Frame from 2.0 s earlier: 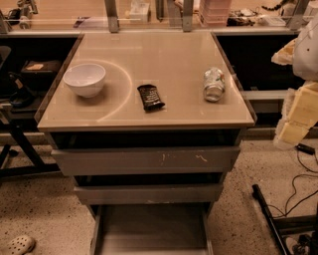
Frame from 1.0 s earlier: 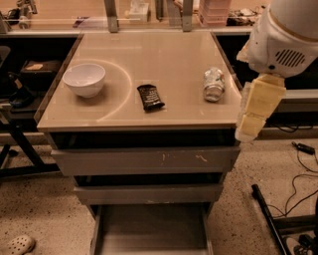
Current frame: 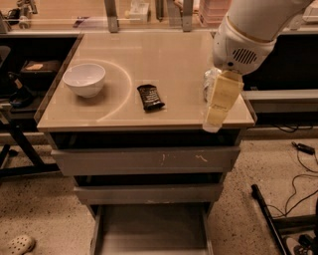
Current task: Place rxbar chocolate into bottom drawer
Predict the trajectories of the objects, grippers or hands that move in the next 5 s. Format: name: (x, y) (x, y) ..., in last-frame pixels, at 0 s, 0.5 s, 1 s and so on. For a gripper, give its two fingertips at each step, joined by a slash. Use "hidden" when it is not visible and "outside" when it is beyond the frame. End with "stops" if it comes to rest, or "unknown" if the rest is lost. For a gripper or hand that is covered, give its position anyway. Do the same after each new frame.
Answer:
robot gripper with yellow fingers: (210, 130)/(207, 61) (196, 111)/(202, 53) (187, 104)/(196, 51) (169, 111)/(181, 60) (156, 117)/(168, 65) (151, 114)/(166, 63) (142, 110)/(158, 62) (140, 110)/(158, 63) (138, 110)/(158, 63) (140, 111)/(160, 68) (141, 113)/(161, 72)

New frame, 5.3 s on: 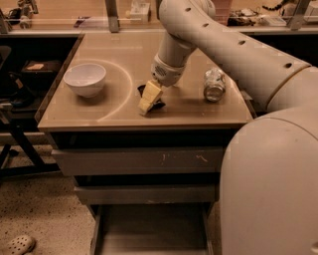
black rxbar chocolate bar: (151, 98) (153, 94) (155, 91) (156, 89) (156, 89) (154, 91) (157, 93) (159, 94) (158, 97) (154, 106) (151, 118)
robot gripper with yellow fingers: (142, 114)/(162, 75) (146, 109)/(160, 80) (150, 104)/(159, 84) (154, 102)/(158, 89) (155, 102)/(158, 89) (156, 101)/(159, 90) (159, 102)/(162, 91) (162, 104)/(166, 93) (161, 107)/(164, 96) (157, 117)/(161, 105) (156, 131)/(159, 118)

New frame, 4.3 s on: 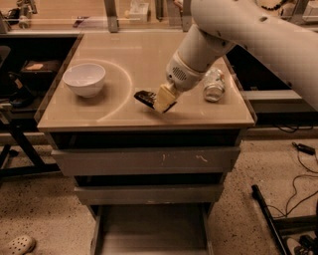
black rxbar chocolate bar: (155, 102) (152, 114) (153, 123) (156, 131) (163, 162) (167, 191) (165, 206) (156, 216) (148, 224) (145, 228) (145, 236)
robot gripper with yellow fingers: (158, 112)/(161, 101) (156, 127)/(160, 114) (157, 137)/(160, 124) (159, 146)/(163, 133) (163, 179)/(167, 165) (167, 208)/(170, 193) (165, 223)/(168, 208) (155, 233)/(158, 219) (146, 239)/(149, 226) (142, 243)/(145, 231) (142, 250)/(145, 238)

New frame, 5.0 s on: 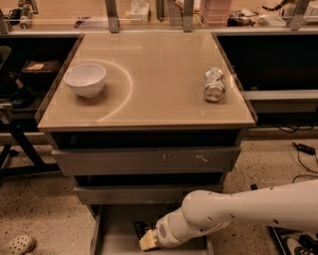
black rxbar chocolate bar: (145, 236) (146, 235) (147, 235) (143, 239) (140, 242) (140, 242) (140, 242) (141, 241) (142, 239) stops
robot gripper with yellow fingers: (142, 250)/(145, 238) (142, 249)/(145, 237) (142, 248)/(145, 237) (138, 251)/(141, 241) (135, 253)/(138, 244) (135, 253)/(138, 244) (135, 252)/(138, 244) (136, 251)/(139, 243) (137, 248)/(140, 241) stops

